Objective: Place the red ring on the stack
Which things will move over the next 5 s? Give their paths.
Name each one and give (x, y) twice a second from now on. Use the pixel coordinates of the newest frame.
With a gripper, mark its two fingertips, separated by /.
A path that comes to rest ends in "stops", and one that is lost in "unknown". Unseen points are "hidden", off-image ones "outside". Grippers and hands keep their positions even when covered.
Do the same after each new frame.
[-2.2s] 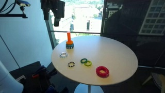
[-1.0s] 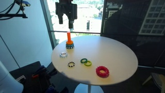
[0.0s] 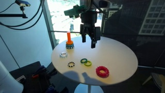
gripper: (93, 48)/(84, 43) (100, 61)/(92, 54) (103, 66)/(95, 58) (104, 65)/(95, 58) (103, 67)/(97, 59) (103, 68)/(98, 60) (105, 73)/(100, 64) (109, 76)/(104, 67) (109, 79)/(104, 70) (109, 81)/(103, 71) (107, 81)/(104, 74)

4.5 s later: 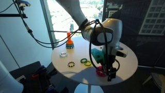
red ring: (103, 72) (103, 72) (104, 72) (103, 65) (101, 55) (97, 44) (91, 37) (86, 32) (86, 33) (85, 33) (82, 31)
gripper: (109, 81)/(103, 71) (107, 81)/(103, 74) (107, 78)/(105, 75) (106, 71)/(104, 68) (105, 59)/(103, 57) (101, 47)/(99, 46) (95, 38)/(92, 37) (91, 34)/(88, 33) (91, 34)/(88, 34) (91, 34)/(88, 34) (87, 33)/(84, 32)

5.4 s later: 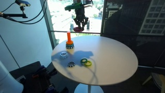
red ring: (78, 29) (74, 28) (70, 27) (69, 28) (69, 28) (68, 29) (67, 30) (68, 31) (68, 31) (68, 32) (68, 33)
gripper: (83, 31)/(81, 30) (78, 29)/(76, 29) (75, 28)/(72, 28) (73, 29)/(71, 29) (73, 29)/(71, 29) (72, 30)/(70, 30) (72, 31)/(69, 31) (72, 31)/(70, 31) stops

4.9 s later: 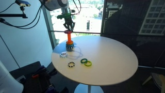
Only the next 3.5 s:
red ring: (68, 32) (69, 37) (69, 41) stops
gripper: (73, 32)/(70, 32) (74, 32)/(70, 32) (75, 31)/(68, 32) (75, 30)/(68, 31) (74, 26)/(67, 27) (69, 23)/(62, 23) (63, 20)/(57, 20) (61, 15)/(55, 15)

